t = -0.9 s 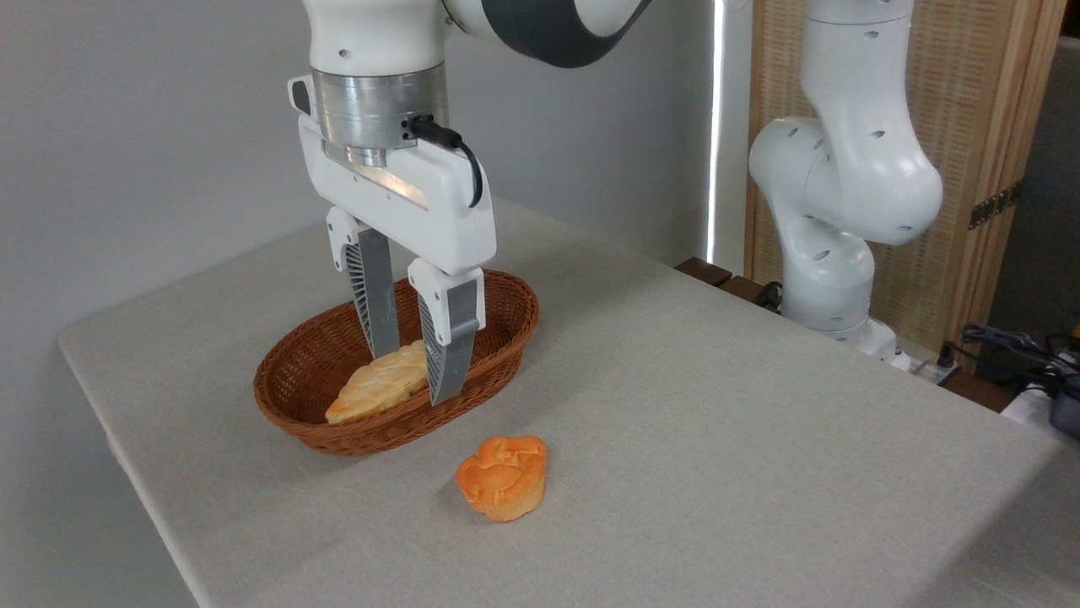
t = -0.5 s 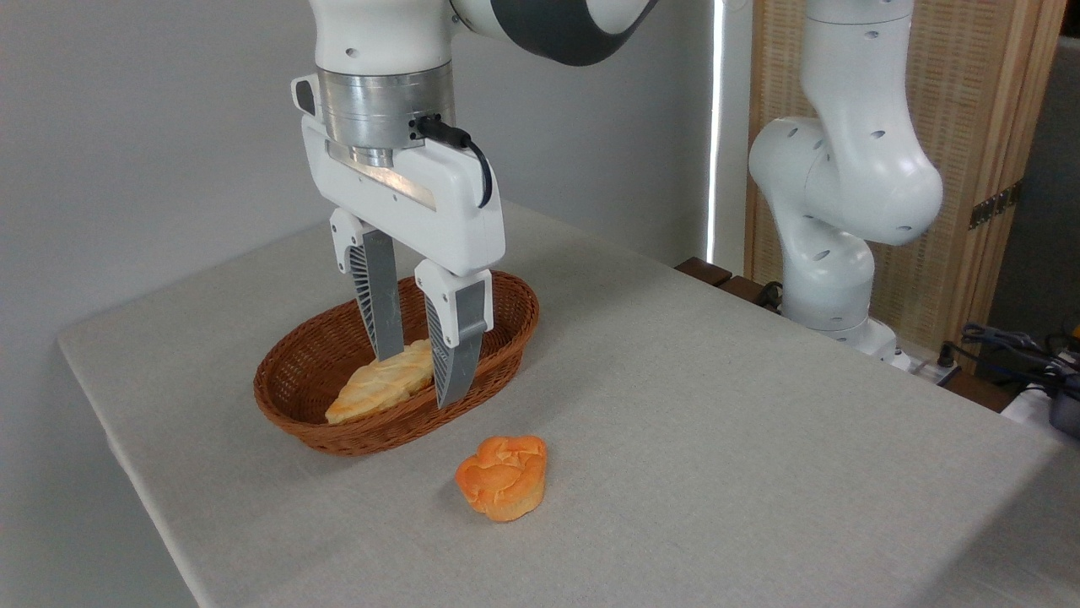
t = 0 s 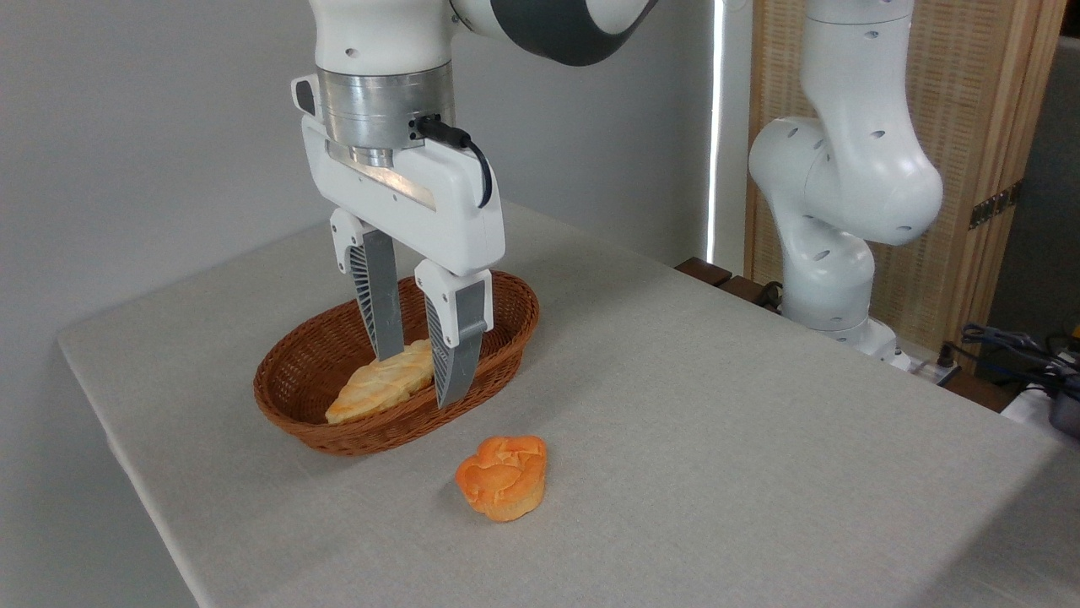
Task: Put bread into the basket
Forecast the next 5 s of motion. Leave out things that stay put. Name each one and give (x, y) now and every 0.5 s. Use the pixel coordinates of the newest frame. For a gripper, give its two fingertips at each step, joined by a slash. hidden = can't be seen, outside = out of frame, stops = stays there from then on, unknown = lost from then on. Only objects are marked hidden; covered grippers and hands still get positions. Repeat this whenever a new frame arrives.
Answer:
orange bread roll: (503, 478) (503, 478) (503, 478) (503, 478) (503, 478) (503, 478) (503, 478) (503, 478) (504, 479) (498, 480) (420, 391)
robot gripper: (390, 356)/(451, 405) (390, 358)/(451, 405) (388, 360)/(449, 407) (388, 360)/(449, 407) (391, 359)/(453, 407) (422, 361)/(483, 407) (483, 432)/(525, 485) (488, 456)/(528, 507) (495, 472)/(523, 505) (488, 468)/(510, 497) (413, 381)/(434, 406)

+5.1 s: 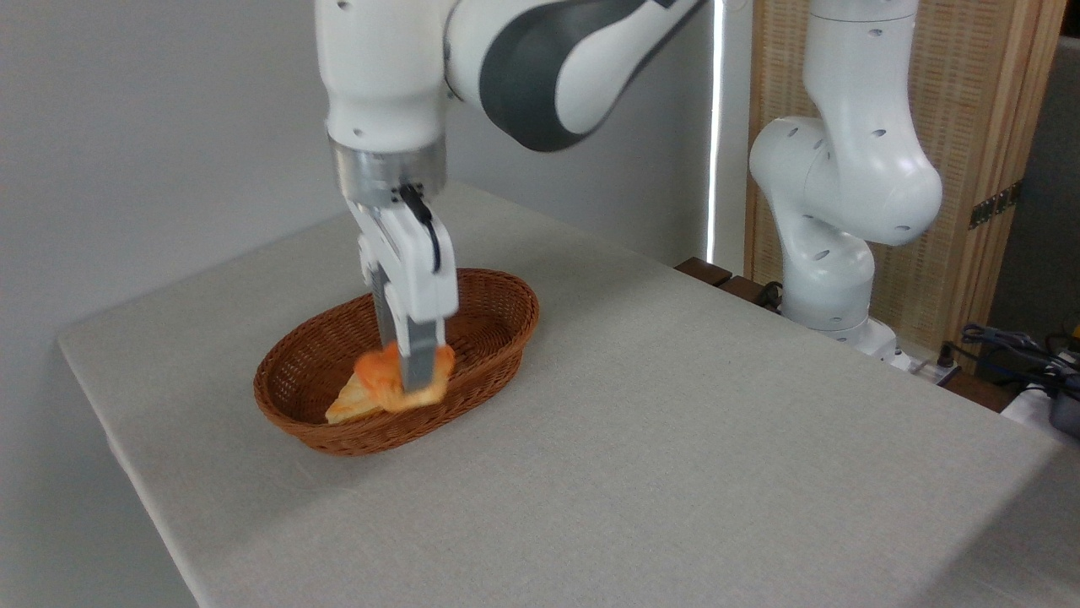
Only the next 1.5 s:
orange bread roll: (405, 373) (376, 312) (381, 336) (381, 336)
robot gripper: (398, 363)/(418, 388) (375, 306)/(383, 326) (386, 329)/(397, 350) (355, 319)/(384, 359)

